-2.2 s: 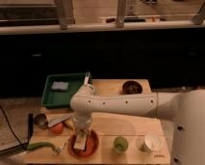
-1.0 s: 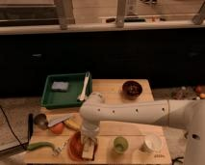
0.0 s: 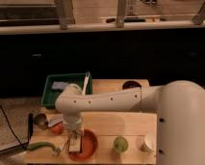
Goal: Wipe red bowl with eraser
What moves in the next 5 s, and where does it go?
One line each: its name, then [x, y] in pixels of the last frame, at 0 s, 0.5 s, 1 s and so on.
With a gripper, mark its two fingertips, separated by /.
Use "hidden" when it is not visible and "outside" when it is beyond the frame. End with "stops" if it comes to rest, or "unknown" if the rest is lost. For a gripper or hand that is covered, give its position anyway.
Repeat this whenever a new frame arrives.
wooden eraser: [76, 143] [82, 155] [86, 145] [80, 141] [80, 148] [84, 146] [81, 143] [79, 146] [84, 150] [81, 145] [81, 145]
robot's right gripper: [74, 139]/[73, 139] [80, 151]/[78, 151] [87, 139]/[86, 139] [77, 136]/[76, 136] [76, 147]/[74, 148] [87, 142]/[85, 142] [78, 138]/[77, 138] [71, 146]/[70, 147] [82, 146]/[81, 146] [80, 141]/[78, 141] [77, 141]/[76, 142]

